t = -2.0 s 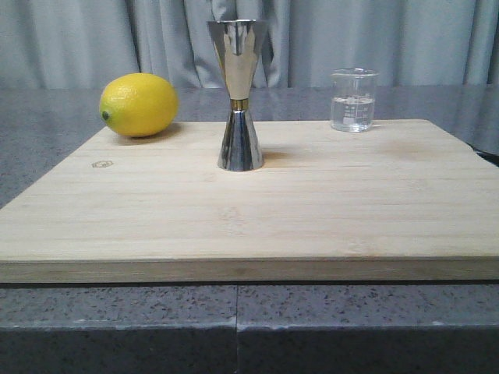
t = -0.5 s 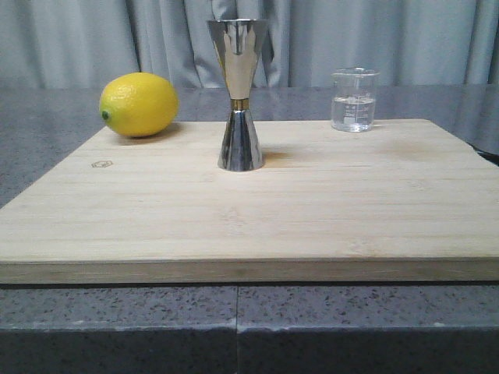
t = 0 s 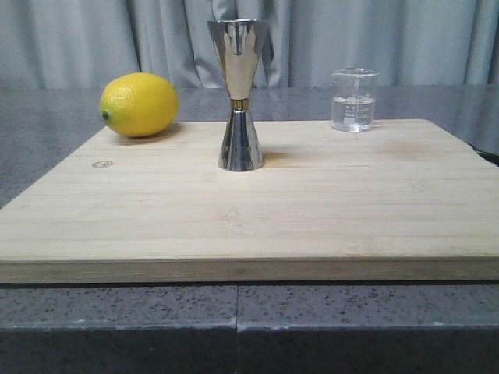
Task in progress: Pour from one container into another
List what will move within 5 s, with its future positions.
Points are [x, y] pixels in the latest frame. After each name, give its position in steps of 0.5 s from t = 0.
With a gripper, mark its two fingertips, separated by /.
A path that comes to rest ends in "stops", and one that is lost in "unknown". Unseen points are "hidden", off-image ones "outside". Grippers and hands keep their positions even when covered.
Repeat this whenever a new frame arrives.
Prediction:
robot's left gripper: outside outside outside outside outside outside outside [22, 73]/[41, 68] [83, 79]/[91, 74] [105, 60]/[110, 56] [168, 36]/[175, 37]

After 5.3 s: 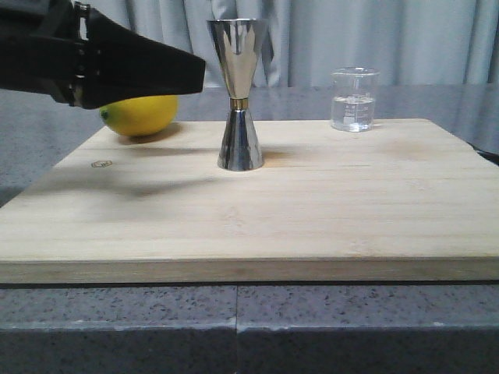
robot's left gripper: [188, 70]/[195, 75] [255, 103]/[265, 111] [263, 108]/[274, 117] [265, 110]/[271, 114] [267, 108]/[270, 111] [268, 101]/[271, 104] stops
robot's right gripper: outside outside outside outside outside outside outside [374, 26]/[428, 24] [348, 75]/[398, 75] [327, 89]/[373, 87] [317, 103]/[360, 100]

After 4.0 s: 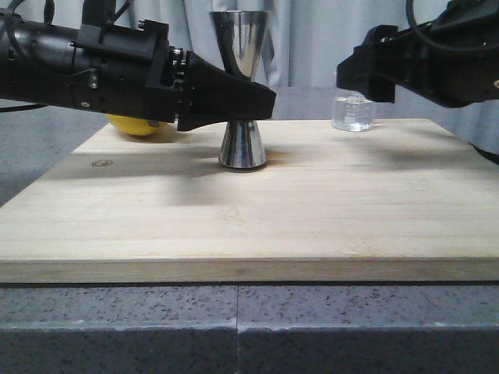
small glass beaker: [354, 100] [352, 100] [350, 100] [348, 100] [347, 68] [346, 36] [330, 16] [307, 14] hidden hidden hidden
robot's right gripper: [348, 75]/[398, 75] [327, 89]/[373, 87] [317, 103]/[360, 100] [319, 106]/[351, 104] [325, 84]/[354, 81] [344, 35]/[375, 26] [302, 19]/[331, 5] [277, 23]/outside [278, 23]/outside [275, 17]/outside [275, 15]/outside

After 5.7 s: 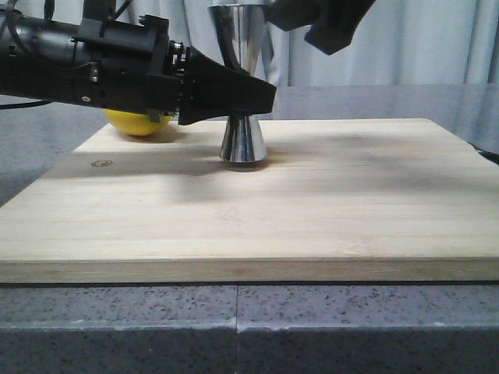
steel jigger: [241, 83] [244, 69] [251, 68] [258, 68] [260, 68] [261, 69] [261, 71] [261, 69] stops
robot's left gripper: [269, 97]/[272, 99] [273, 81]/[277, 84] [289, 80]/[292, 83] [289, 79]/[292, 83] [289, 79]/[292, 82] [290, 79]/[294, 82] [290, 81]/[293, 84] [290, 79]/[294, 82] [286, 77]/[290, 80] stops
robot's right gripper: [275, 14]/outside outside outside outside outside outside outside outside outside outside outside

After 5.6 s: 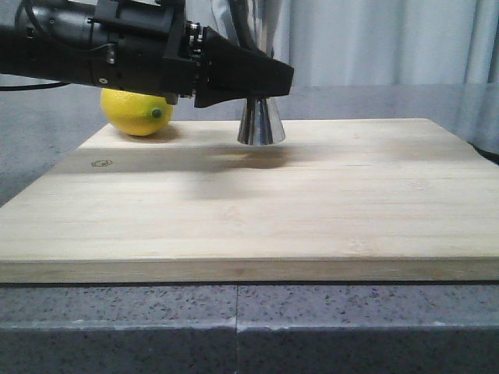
steel jigger: [259, 67] [259, 67] [259, 67] [259, 67] [259, 67] [259, 67] [259, 67] [259, 67] [259, 67] [259, 67] [251, 83]
small glass beaker: hidden [425, 30] [404, 76] [390, 97] [386, 101] [384, 104] stops
robot's left gripper: [286, 77]/[290, 80] [286, 77]/[290, 80] [285, 77]/[289, 80] [285, 77]/[289, 80] [285, 77]/[289, 80] [285, 77]/[289, 80] [285, 77]/[289, 80] [285, 77]/[289, 80] [285, 77]/[289, 80] [285, 77]/[289, 80] [277, 94]/[281, 97]
robot's right gripper: outside [410, 34]/[435, 26] [371, 94]/[391, 88] [356, 110]/[375, 105] [355, 114]/[375, 109] [358, 89]/[387, 82] outside outside outside stops

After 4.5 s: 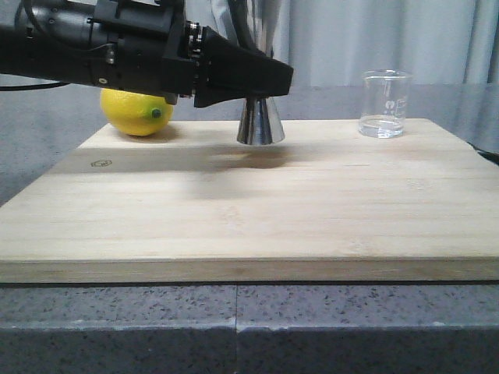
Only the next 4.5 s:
steel jigger: [259, 67] [251, 83] [251, 86] [251, 89] stops
robot's left gripper: [285, 77]/[289, 80] [277, 94]/[281, 97] [277, 102]/[281, 105] [274, 98]/[284, 106] [263, 104]/[277, 114] [219, 67]/[232, 77] outside outside outside outside

